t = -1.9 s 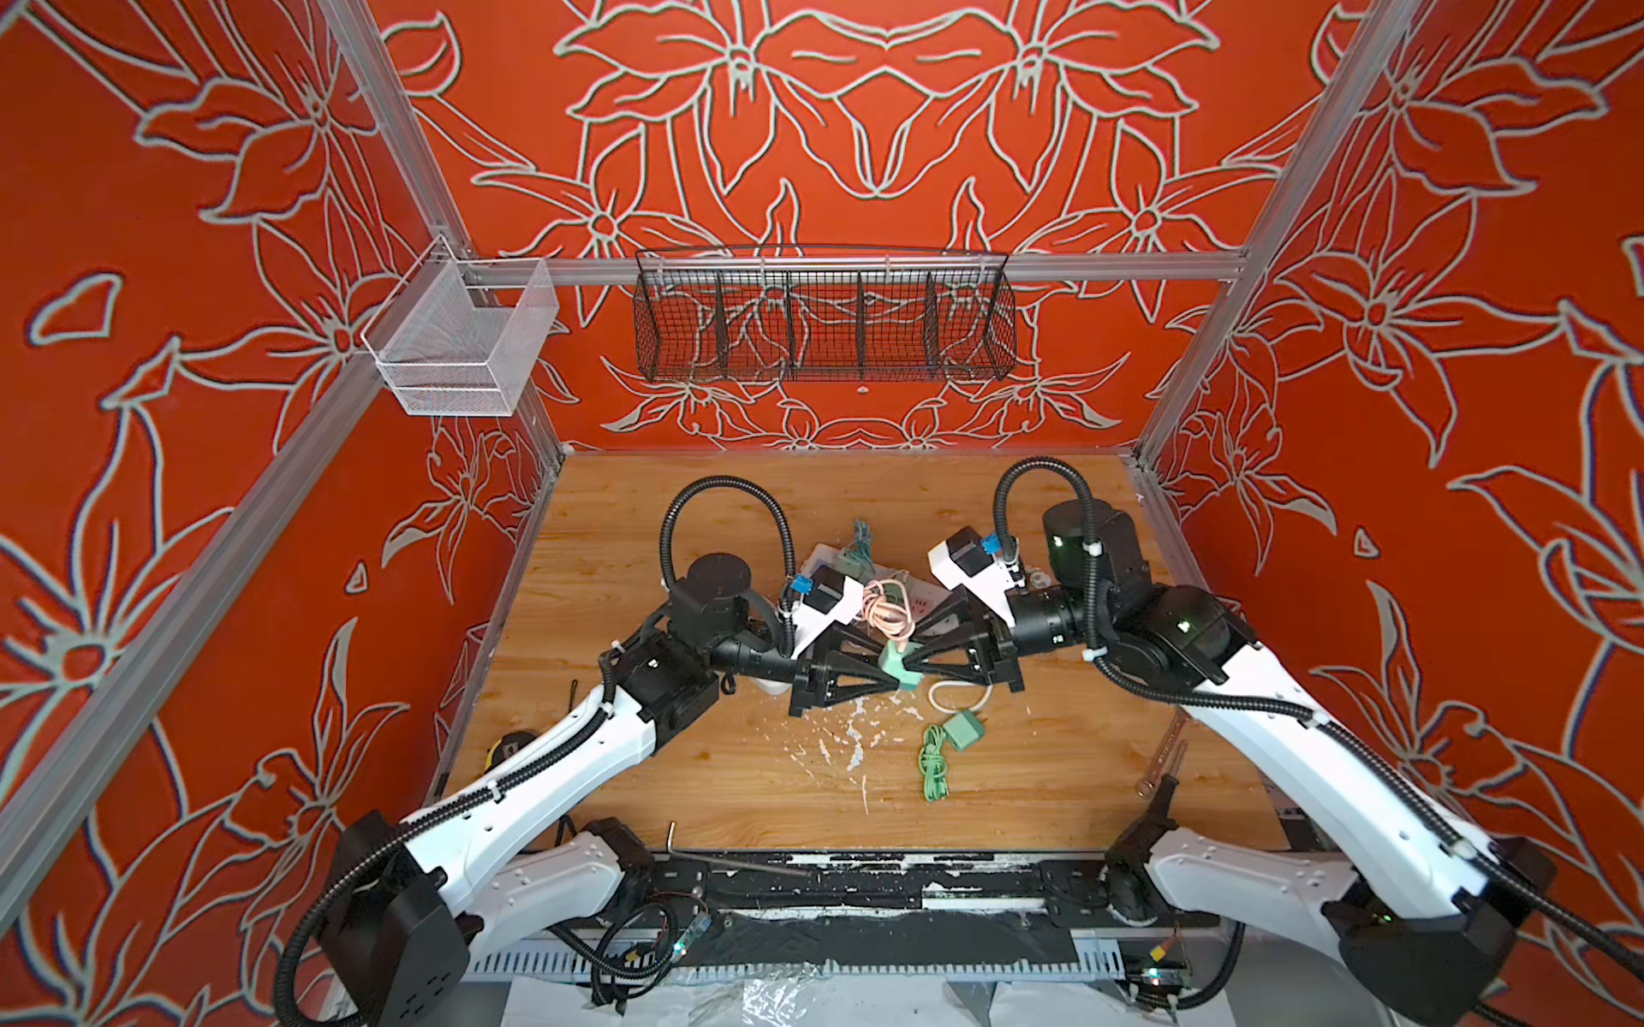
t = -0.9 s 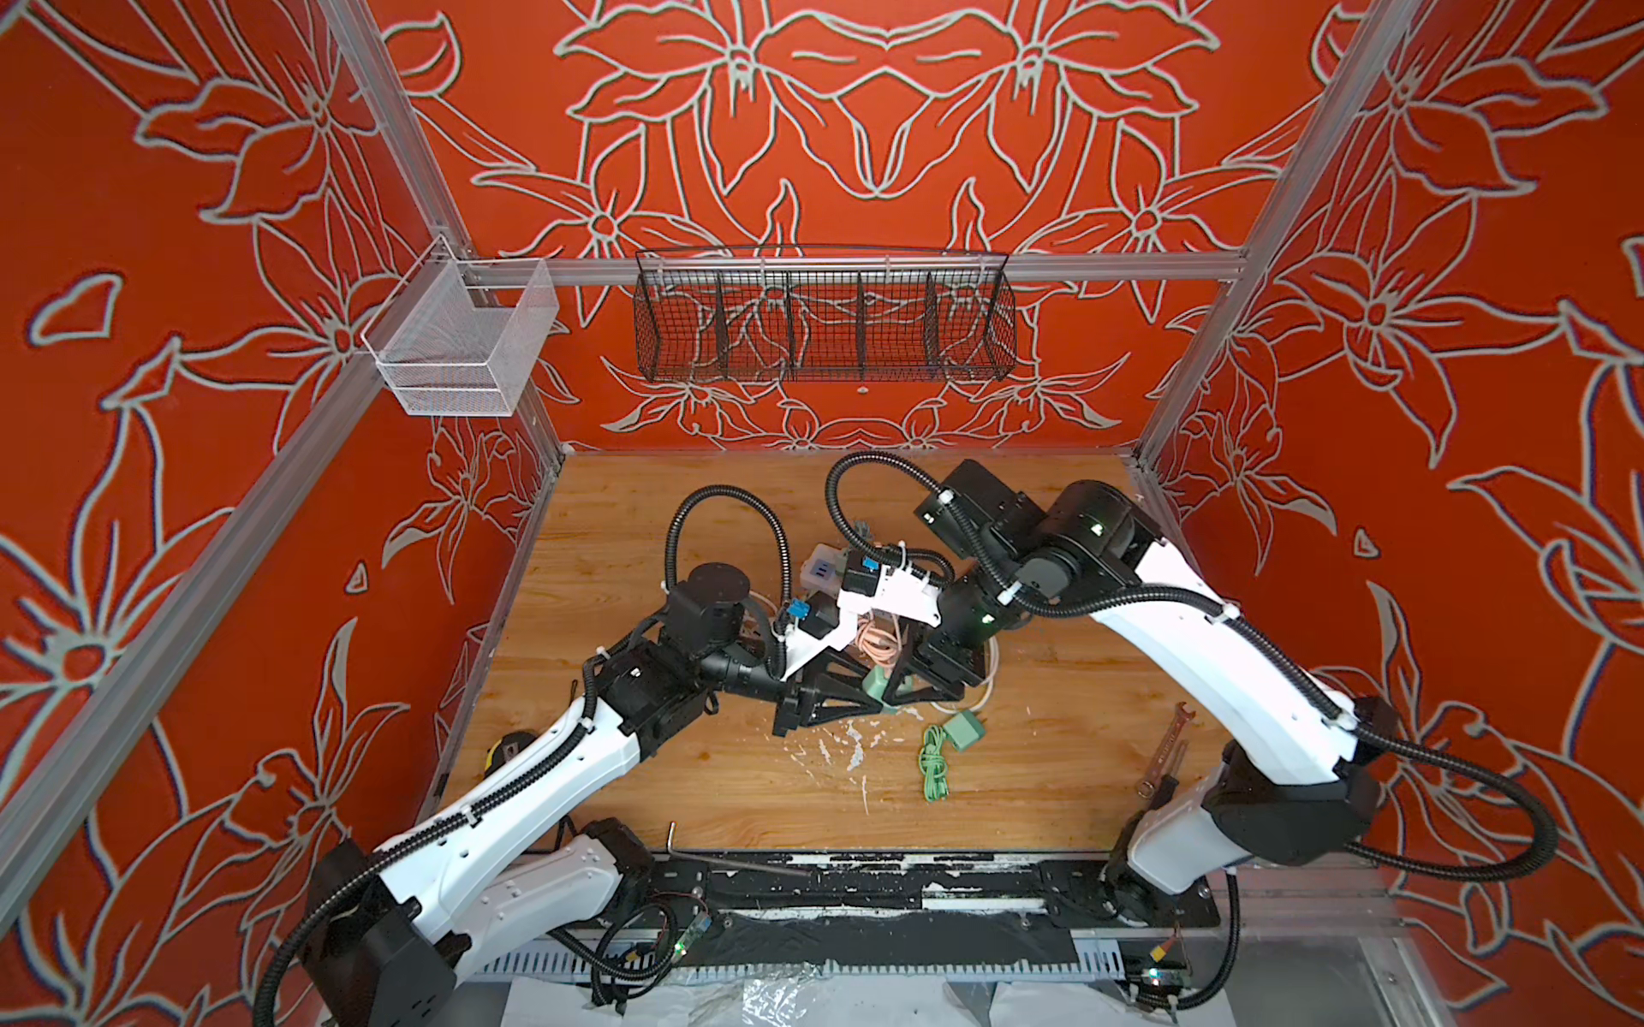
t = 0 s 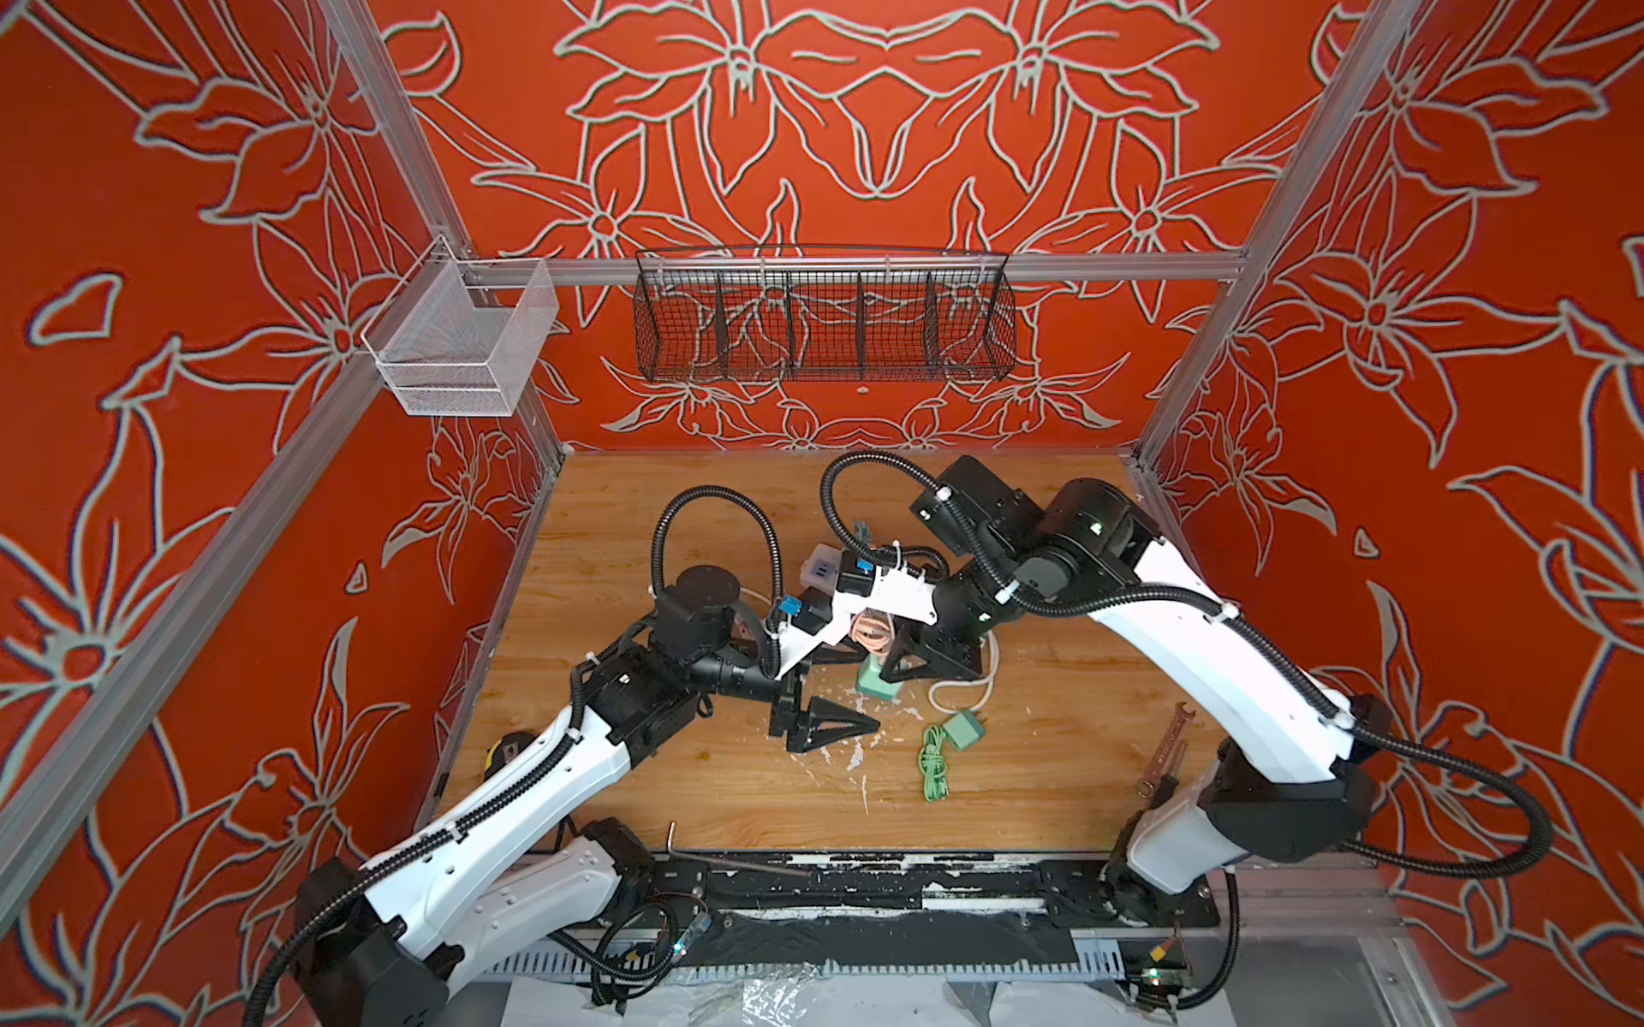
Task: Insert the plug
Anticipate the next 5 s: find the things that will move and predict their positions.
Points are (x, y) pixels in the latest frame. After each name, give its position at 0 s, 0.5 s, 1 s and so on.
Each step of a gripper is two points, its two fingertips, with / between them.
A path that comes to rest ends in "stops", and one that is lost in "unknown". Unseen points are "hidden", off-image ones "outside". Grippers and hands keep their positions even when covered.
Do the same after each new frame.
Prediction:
green charger with pink cable: (876, 652) (929, 575) (923, 553) (909, 557) (917, 567) (917, 564) (914, 563) (908, 568) stops
robot's left gripper: (873, 658)/(875, 726) (838, 652)/(849, 737) (780, 688)/(802, 774) (778, 694)/(802, 776) (778, 693)/(802, 775) (778, 695)/(802, 776) (776, 694)/(801, 776) (775, 692)/(800, 774) (773, 690)/(798, 771) stops
robot's right gripper: (884, 679)/(885, 658) (939, 602)/(947, 587) (929, 579)/(934, 565) (927, 575)/(931, 561) (933, 594)/(937, 580) (931, 594)/(935, 580) (928, 593)/(931, 579) (926, 594)/(930, 581) (925, 598)/(928, 584) (921, 597)/(928, 576) (921, 564)/(942, 522)

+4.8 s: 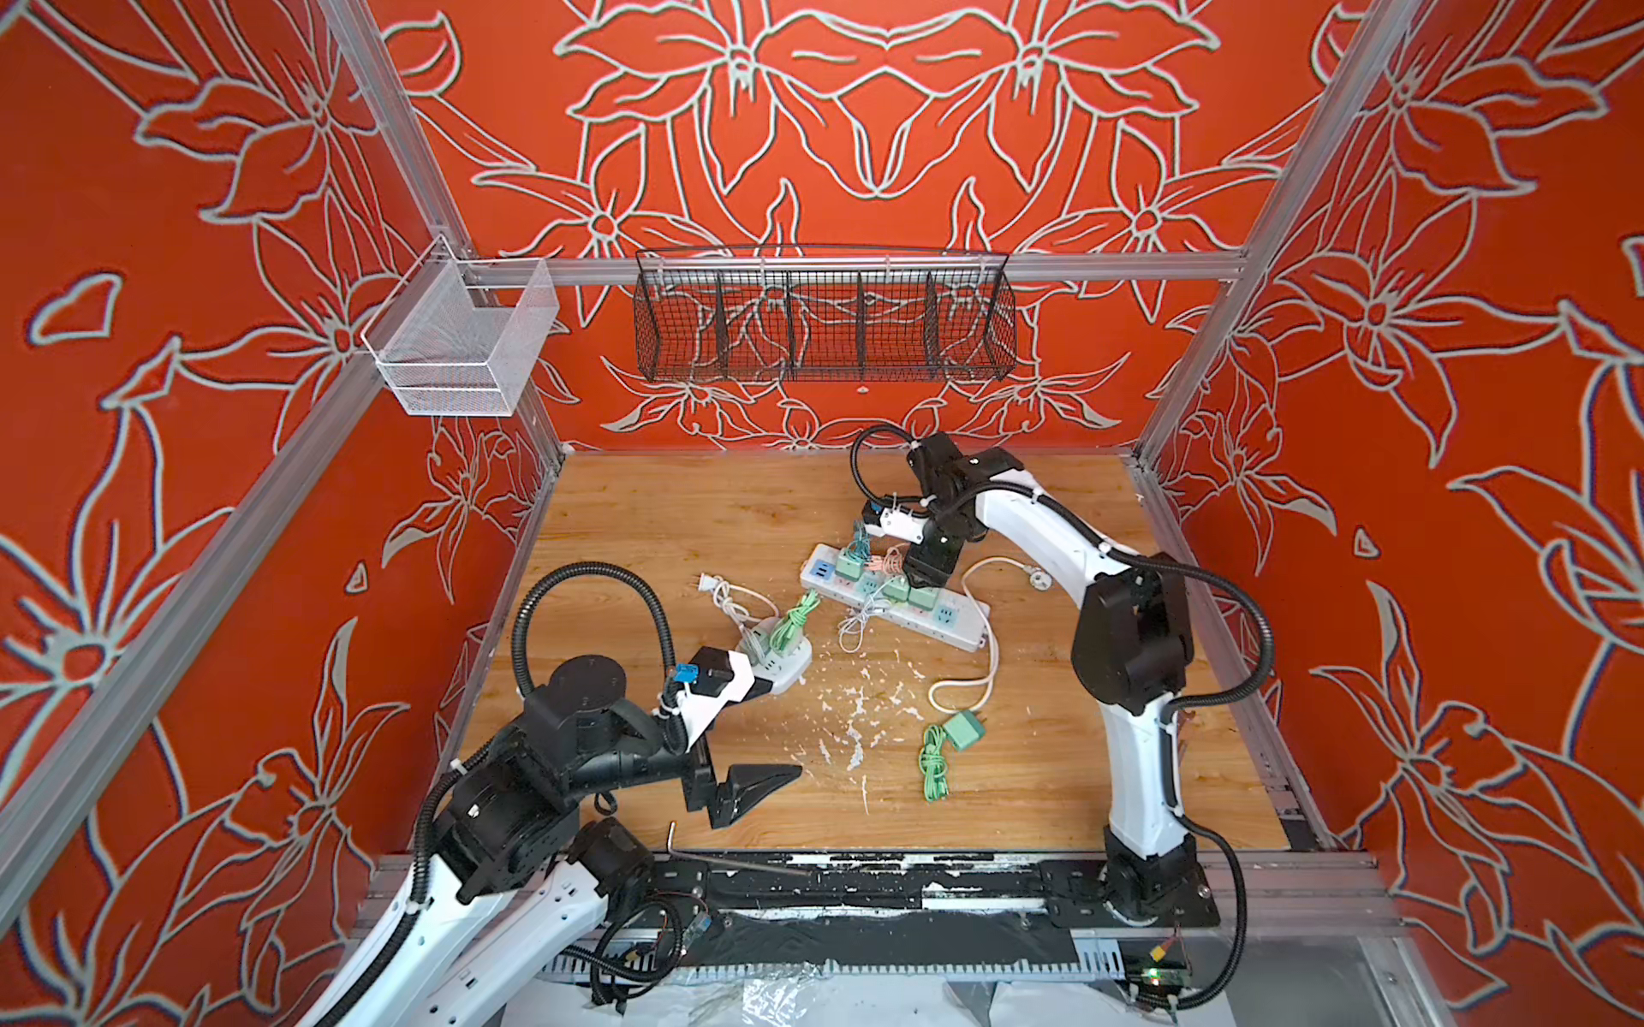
green charger with green cable: (948, 750) (948, 750) (946, 751) (930, 758) (912, 766) (916, 772) (912, 769) (912, 775) hidden (873, 706) (875, 698)
robot's left gripper: (772, 687)/(799, 768) (779, 668)/(815, 732) (776, 644)/(824, 685) (775, 636)/(826, 672) (769, 627)/(821, 664) (767, 628)/(819, 665) (759, 624)/(812, 661) (760, 624)/(814, 661) (729, 643)/(784, 682) (770, 674)/(812, 718) (813, 682)/(847, 707)
robot's right gripper: (914, 584)/(927, 552) (946, 593)/(985, 541) (957, 720)/(1015, 694) (925, 738)/(982, 728) (892, 724)/(947, 707) (900, 746)/(959, 736) (856, 735)/(910, 721) (878, 761)/(910, 746) (883, 744)/(904, 722) (872, 722)/(879, 688) (876, 710)/(877, 672)

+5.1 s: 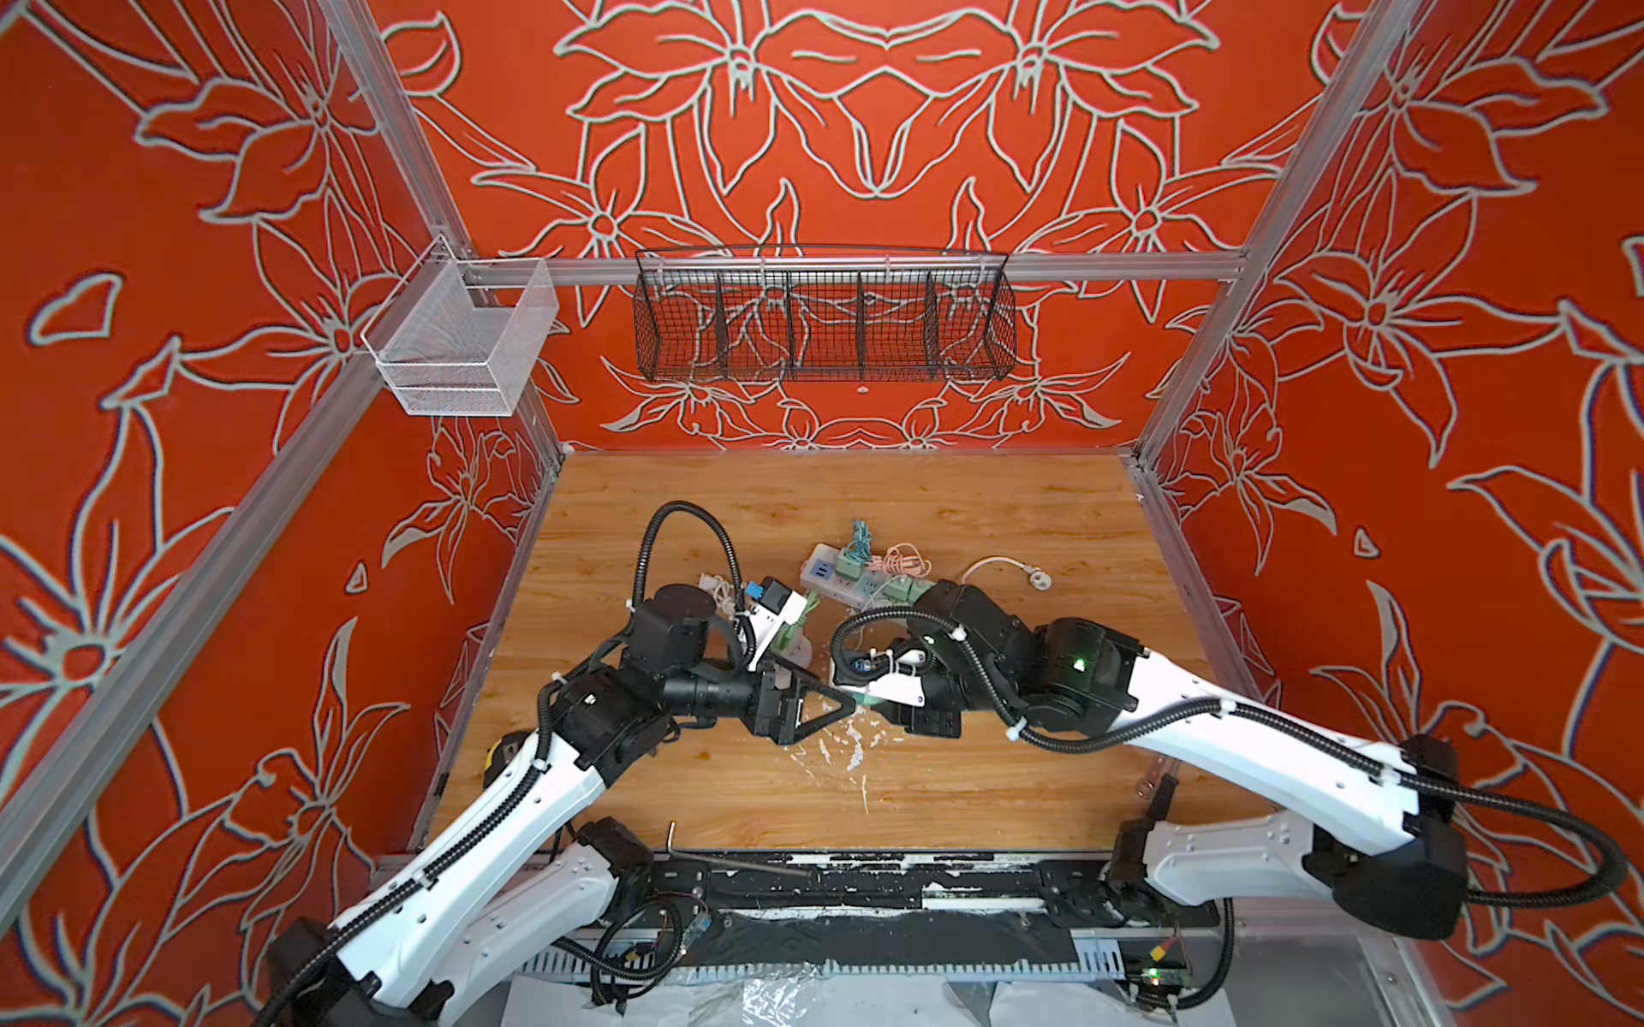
green charger with green cable: (876, 696) (870, 685) (861, 658) (850, 621) (843, 612) (846, 616) (848, 624) (853, 623) (866, 601) (920, 573) (947, 578)
robot's left gripper: (818, 682)/(851, 706) (837, 681)/(854, 690) (837, 671)/(845, 675) (817, 629)/(824, 637) (807, 626)/(813, 638) (808, 629)/(814, 642) (813, 633)/(817, 646) (812, 636)/(815, 649) (776, 602)/(814, 634) (731, 615)/(785, 656) (730, 626)/(784, 668)
robot's right gripper: (873, 708)/(875, 670) (862, 706)/(863, 668) (860, 703)/(865, 649) (905, 645)/(937, 600) (862, 631)/(871, 619) (836, 622)/(838, 612) (833, 635)/(836, 622) (831, 637)/(833, 626) (857, 607)/(865, 594) (926, 561)/(936, 547) (947, 583)/(953, 568)

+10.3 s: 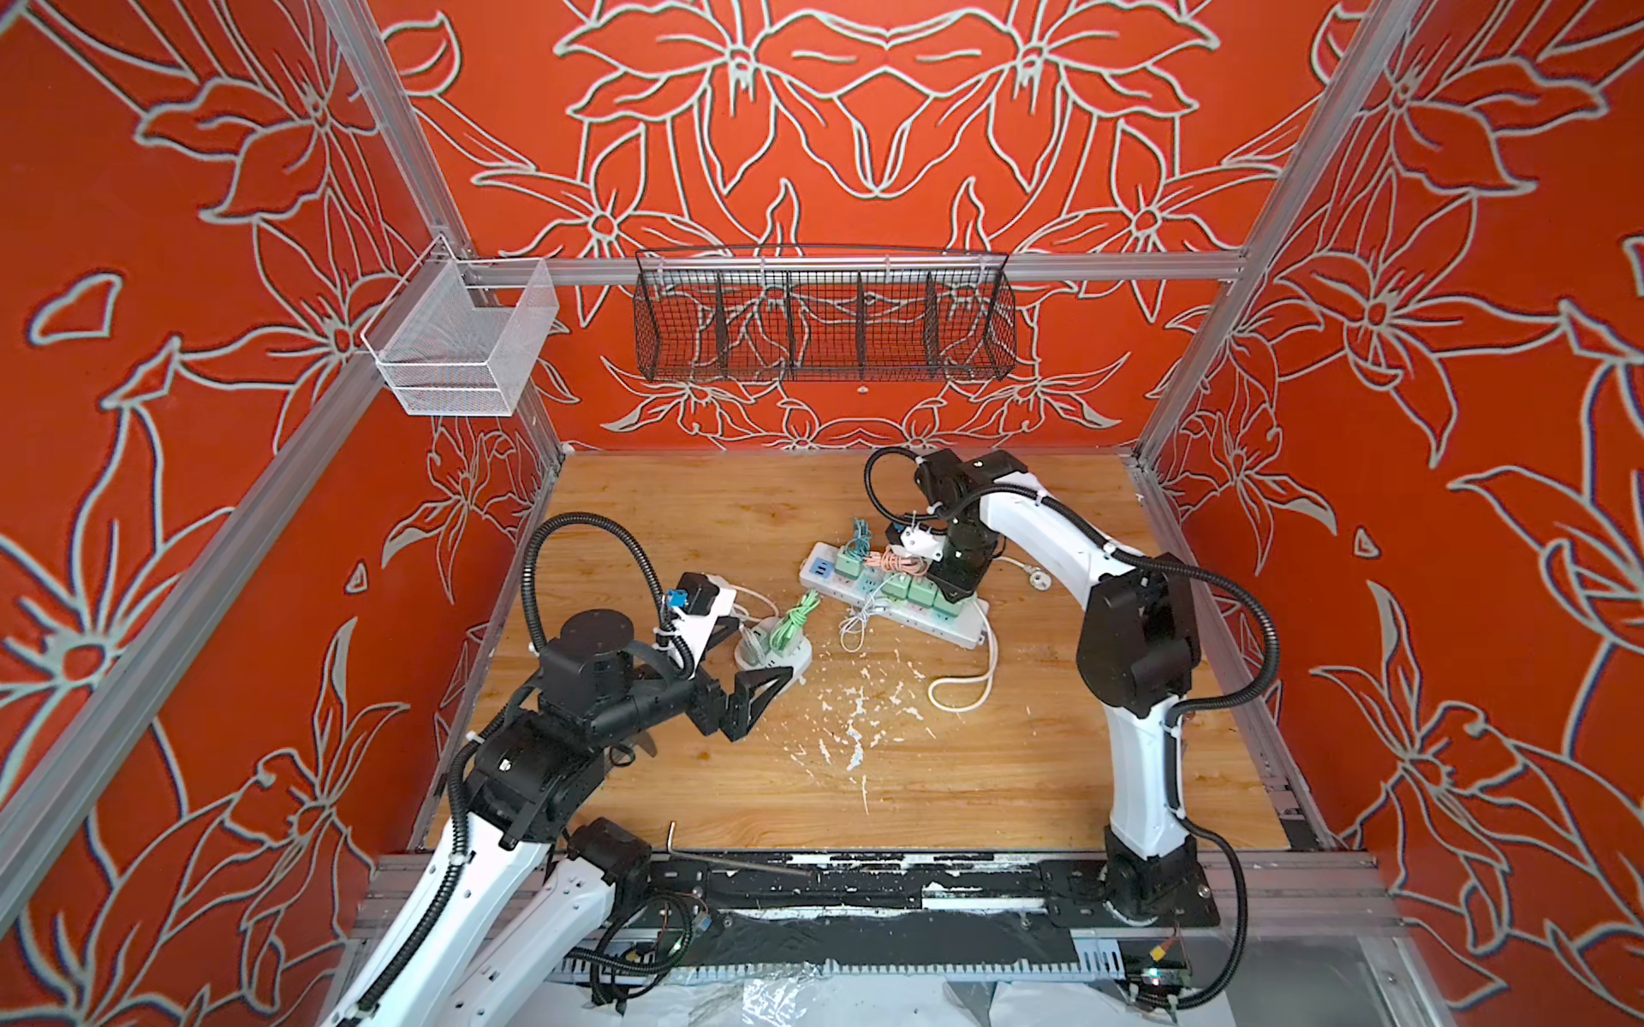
robot's left gripper: (740, 624)/(790, 671) (740, 623)/(790, 671) (741, 623)/(791, 670) (741, 623)/(791, 669) (735, 622)/(787, 664) (683, 586)/(751, 604) (608, 597)/(672, 585) (620, 621)/(682, 612) (632, 617)/(693, 612) stops
robot's right gripper: (951, 600)/(959, 588) (951, 600)/(958, 588) (951, 600)/(958, 588) (938, 586)/(949, 571) (935, 573)/(957, 541) (970, 574)/(1016, 534) (1023, 601)/(1084, 585) (1030, 614)/(1092, 606) stops

